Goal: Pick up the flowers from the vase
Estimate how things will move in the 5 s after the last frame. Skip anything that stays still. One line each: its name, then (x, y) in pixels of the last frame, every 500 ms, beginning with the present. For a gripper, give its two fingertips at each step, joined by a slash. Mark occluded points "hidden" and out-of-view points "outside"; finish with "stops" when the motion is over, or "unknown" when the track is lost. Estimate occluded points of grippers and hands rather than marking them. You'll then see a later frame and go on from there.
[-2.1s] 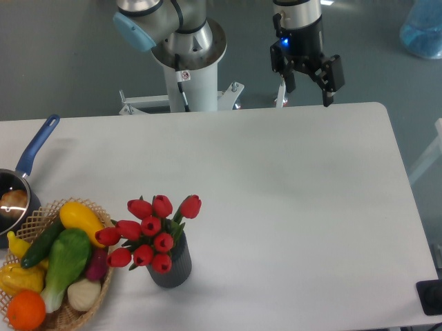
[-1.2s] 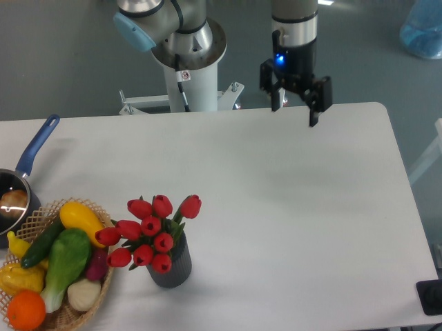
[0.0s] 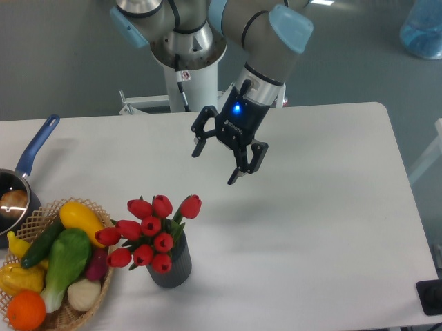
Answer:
gripper: (231, 182)/(198, 157) (204, 195)/(174, 166) (202, 216)/(172, 186) (208, 230)/(178, 199) (202, 240)/(174, 208) (189, 242)/(163, 208) (180, 244)/(154, 209) (176, 246)/(151, 211) (169, 251)/(145, 215) (168, 255)/(145, 219) (161, 252)/(141, 221)

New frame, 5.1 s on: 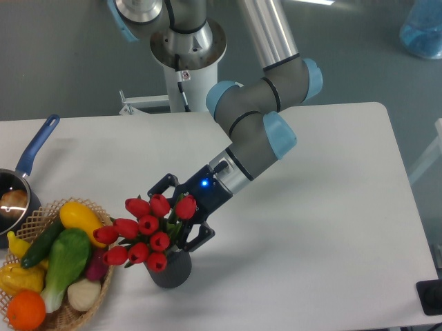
red tulip bouquet: (148, 232) (147, 232) (146, 231) (144, 230) (144, 230) (147, 229) (149, 224) (150, 209) (149, 189) (146, 170) (144, 150)
gripper: (161, 252)/(141, 221) (162, 253)/(142, 222) (161, 253)/(142, 222) (159, 251)/(143, 225) (156, 247)/(145, 231) (158, 246)/(149, 232) (157, 243)/(148, 229) (162, 228)/(151, 214) (156, 215)/(144, 199) (156, 206)/(143, 190) (152, 184)/(139, 168)

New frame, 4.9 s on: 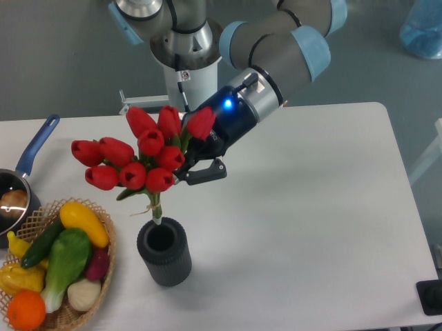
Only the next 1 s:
red tulip bouquet: (144, 154) (141, 136) (154, 126)
gripper: (154, 188)/(140, 171) (149, 172)/(135, 156) (166, 164)/(151, 149)

